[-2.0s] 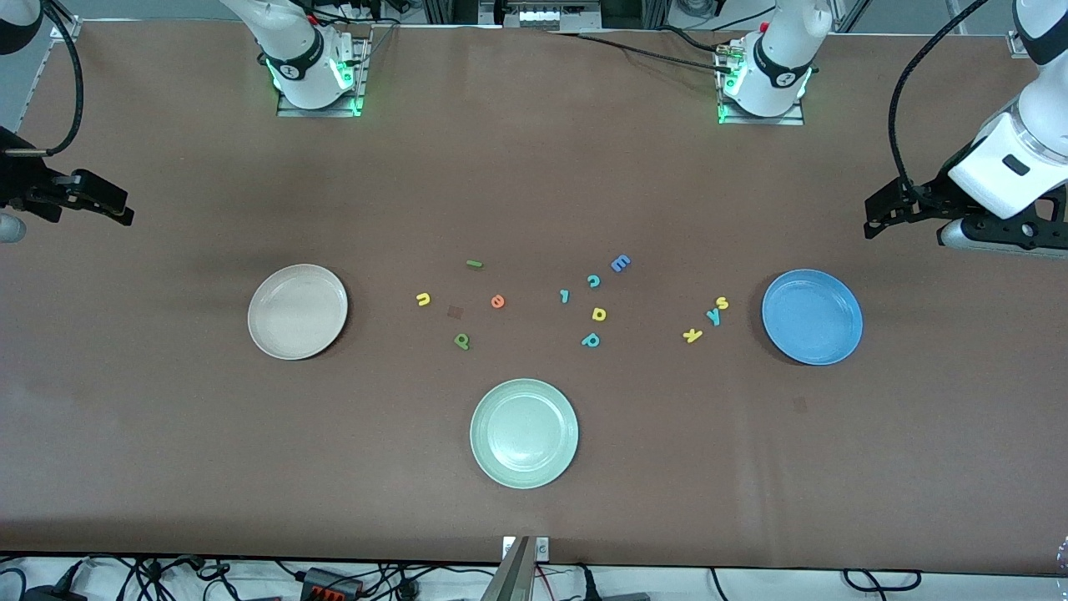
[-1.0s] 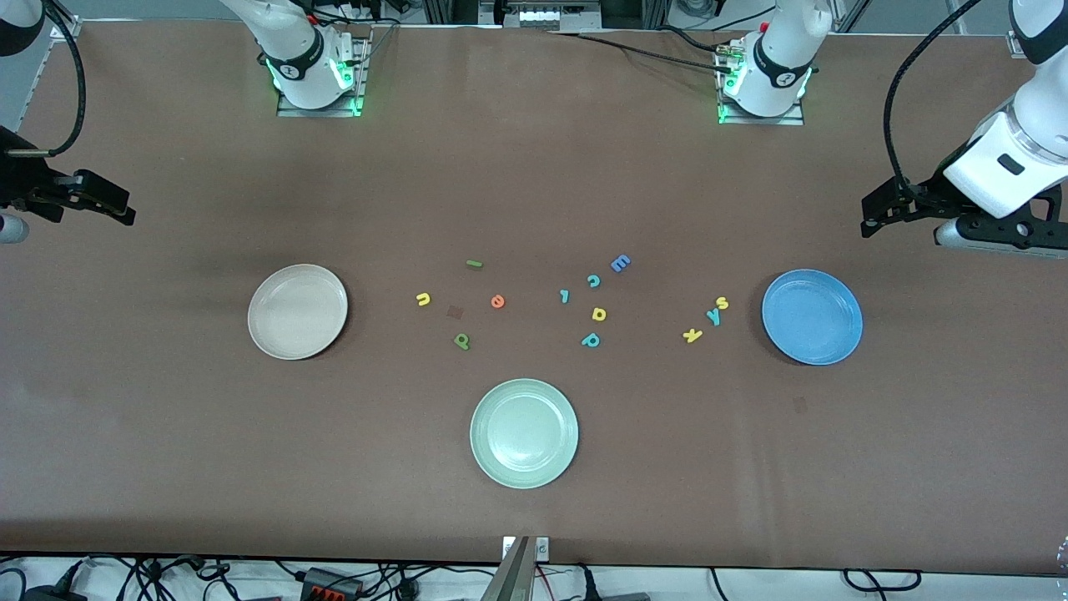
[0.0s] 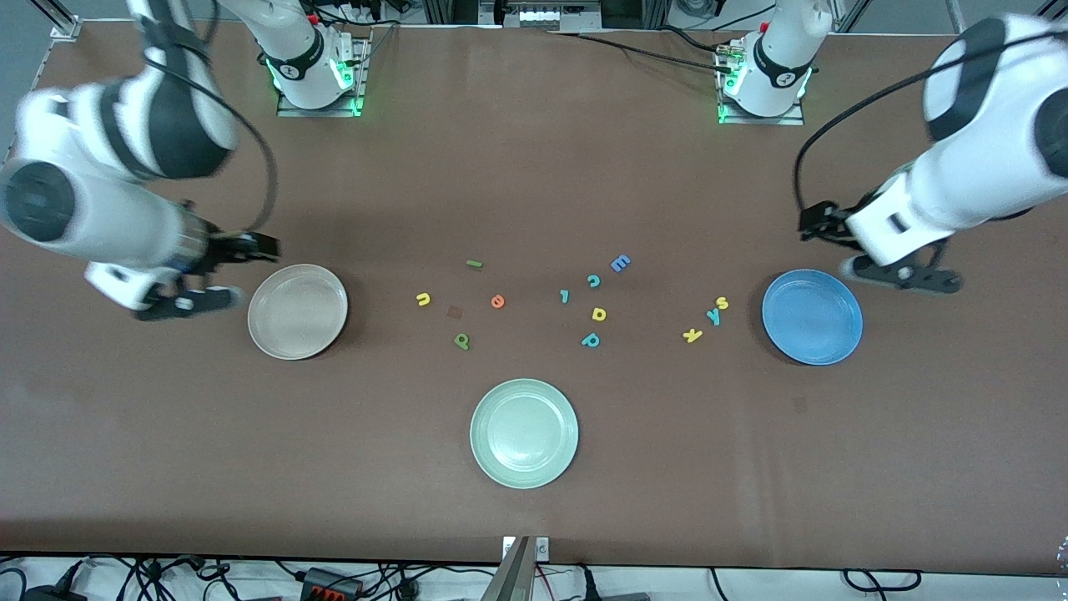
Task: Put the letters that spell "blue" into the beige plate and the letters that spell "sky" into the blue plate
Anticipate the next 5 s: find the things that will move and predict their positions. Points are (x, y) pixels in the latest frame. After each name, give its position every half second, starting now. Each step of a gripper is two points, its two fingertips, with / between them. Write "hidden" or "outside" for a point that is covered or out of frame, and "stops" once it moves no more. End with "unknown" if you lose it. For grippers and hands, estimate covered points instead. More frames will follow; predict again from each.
yellow letter k: (692, 334) (692, 334) hidden hidden hidden hidden hidden (808, 351) stops
robot's left gripper: (806, 235)/(865, 245) (706, 295)/(752, 319) (684, 319)/(716, 352) (672, 318)/(700, 352) (679, 321)/(695, 343) (687, 326)/(694, 335) (756, 318)/(765, 327) (782, 309)/(806, 328) (713, 307)/(757, 323) (688, 304)/(730, 313) (690, 309)/(718, 315)
robot's right gripper: (216, 265)/(271, 257) (328, 296)/(377, 284) (383, 306)/(427, 293) (406, 310)/(445, 299) (415, 305)/(445, 297) (423, 303)/(434, 300) (401, 313)/(413, 311) (300, 306)/(313, 304) (303, 298)/(315, 296) (277, 313)/(320, 307) (330, 307)/(376, 297)

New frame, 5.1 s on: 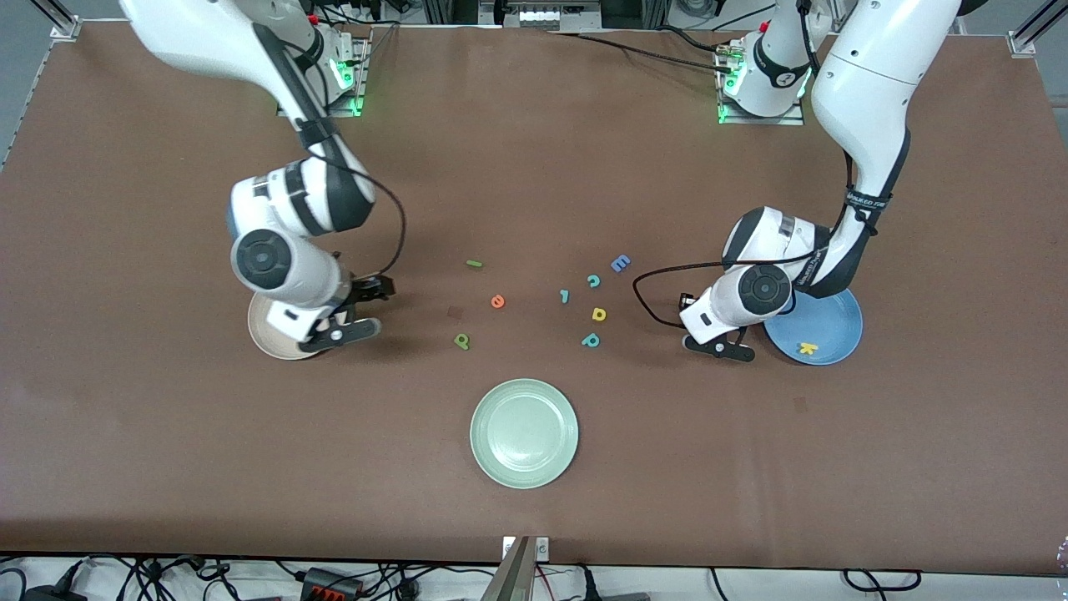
robot's left gripper: (691, 309)/(716, 315) (706, 314)/(718, 316) (738, 307)/(750, 308) (779, 304)/(791, 305) (744, 299)/(784, 306) (688, 297)/(731, 292) (704, 301)/(736, 297) (713, 305)/(739, 302) (711, 308)/(732, 306) stops
robot's right gripper: (344, 306)/(388, 294) (398, 294)/(440, 280) (406, 290)/(448, 277) (405, 290)/(448, 278) (405, 280)/(449, 276) (425, 269)/(468, 268) (457, 263)/(493, 242) (471, 276)/(485, 256) (471, 269)/(480, 251) (470, 272)/(477, 255) (472, 271)/(477, 259)

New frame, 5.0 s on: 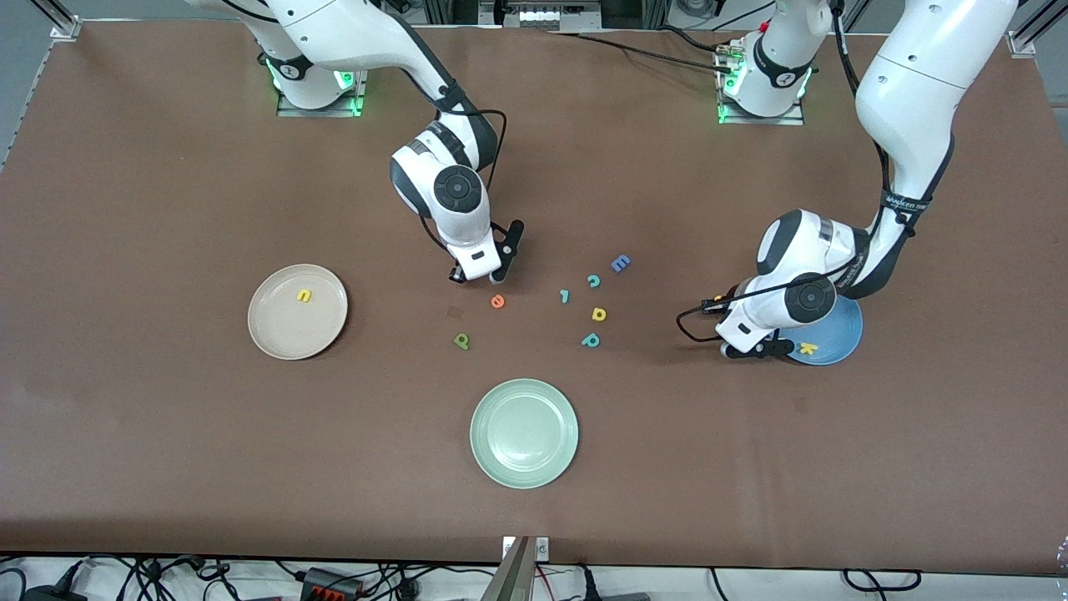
yellow letter s: hidden (721, 296) (736, 297) hidden hidden hidden hidden (799, 316) stops
robot's left gripper: (714, 306)/(724, 305) (712, 303)/(723, 302) (766, 312)/(777, 313) (800, 316)/(810, 318) (789, 313)/(822, 321) (770, 311)/(815, 324) (795, 275)/(853, 284) (848, 250)/(913, 253) (878, 251)/(944, 247) (872, 234)/(937, 230) (862, 232)/(927, 230)
robot's right gripper: (472, 271)/(477, 259) (469, 272)/(471, 269) (366, 290)/(370, 288) (303, 296)/(308, 295) (309, 296)/(314, 295) (315, 299)/(319, 297) (313, 303)/(330, 298) (310, 332)/(354, 315) (390, 345)/(431, 320) (439, 342)/(468, 322) (449, 350)/(474, 330)

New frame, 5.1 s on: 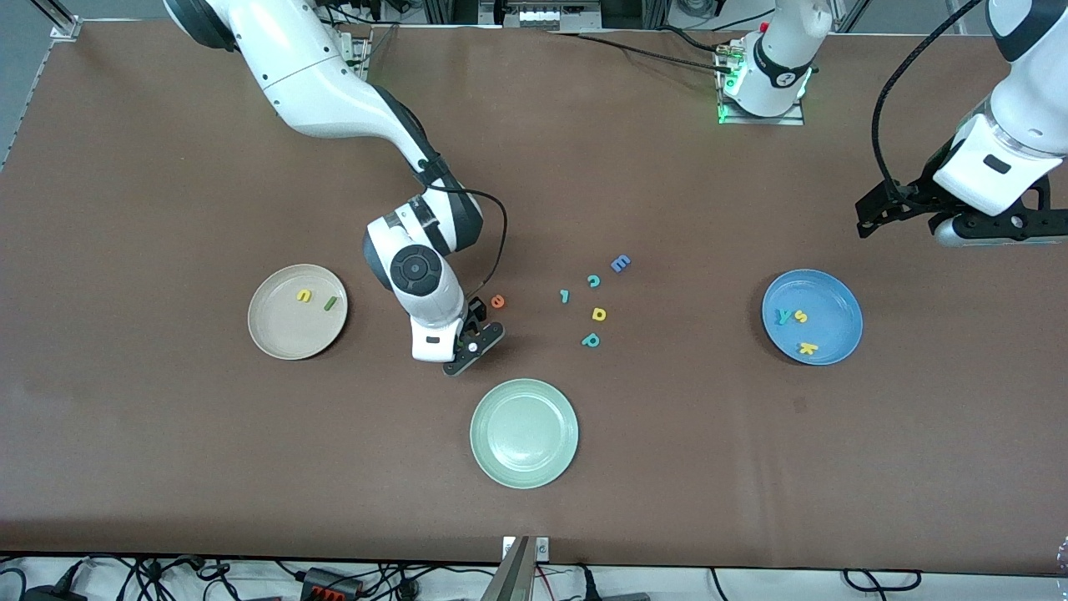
robot's left gripper: (862, 232)/(927, 230) (862, 232)/(927, 230) (862, 232)/(927, 230) (861, 231)/(926, 229) (852, 229)/(918, 228) (847, 227)/(913, 227) (844, 226)/(909, 226) (841, 224)/(907, 224) (839, 224)/(905, 224) (839, 224)/(905, 224) (830, 222)/(896, 224)
robot's right gripper: (450, 352)/(475, 332) (456, 351)/(474, 336) (460, 350)/(470, 342) (398, 347)/(410, 340) (309, 314)/(321, 309) (300, 307)/(312, 304) (289, 316)/(301, 311) (275, 330)/(309, 317) (348, 336)/(389, 312) (444, 327)/(478, 296) (479, 309)/(508, 284)

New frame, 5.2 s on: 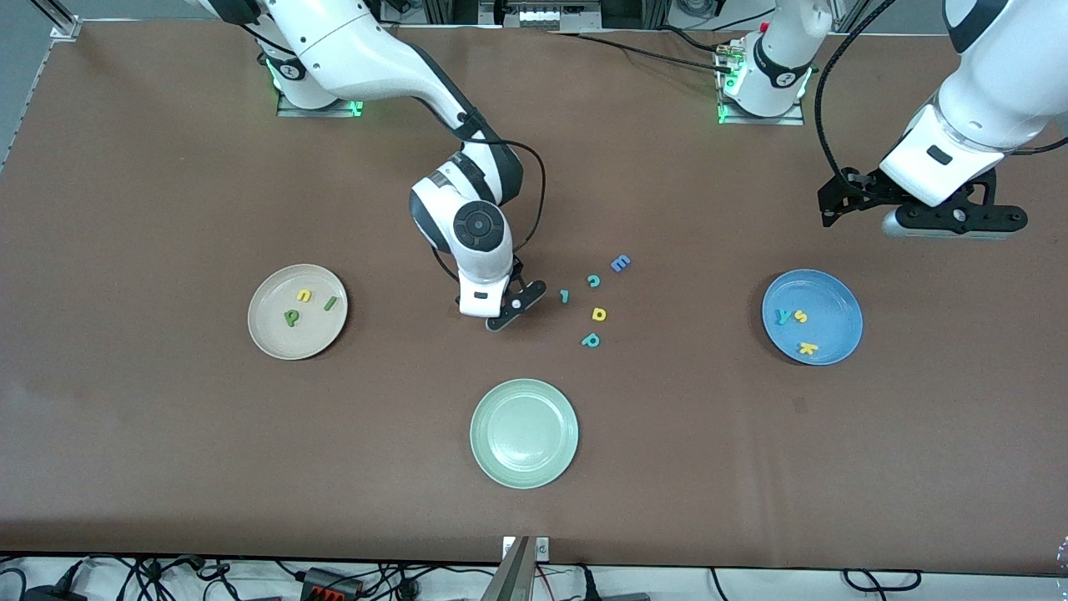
robot's right gripper: (484, 305)/(505, 289) (492, 306)/(512, 292) (492, 305)/(510, 292) (495, 305)/(509, 295) (496, 305)/(507, 297) (475, 319)/(487, 312) (358, 324)/(372, 321) (317, 305)/(330, 303) (293, 305)/(305, 303) (293, 313)/(316, 309) (238, 309)/(287, 305)

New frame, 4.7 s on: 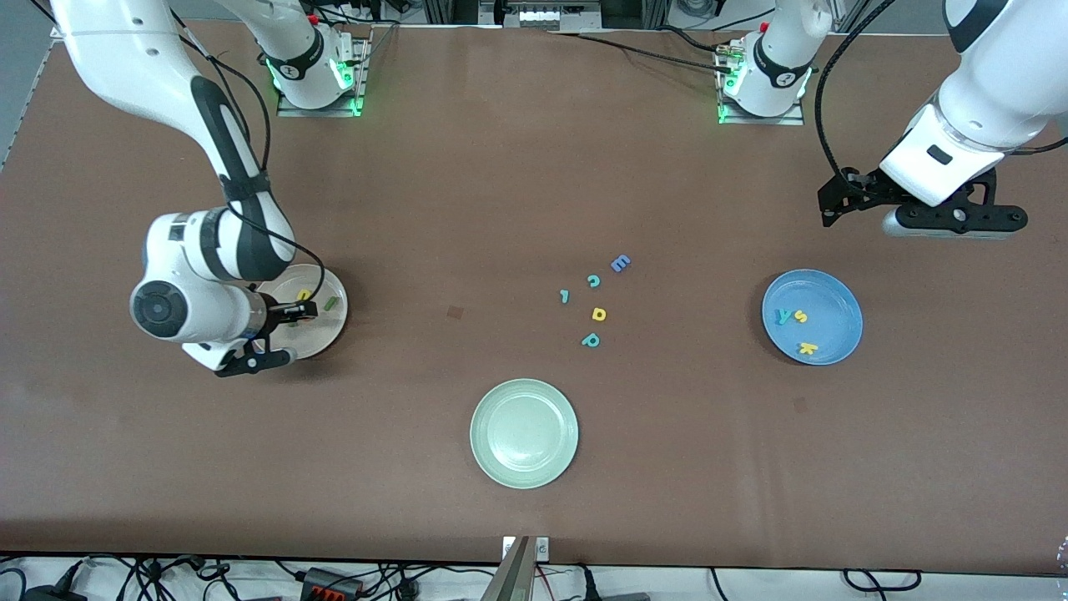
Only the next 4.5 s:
robot's right gripper: (278, 317)/(312, 311) (206, 304)/(258, 302) (87, 295)/(148, 301) (20, 260)/(80, 270) (37, 247)/(98, 256) (47, 228)/(109, 236) (52, 229)/(114, 236) stops

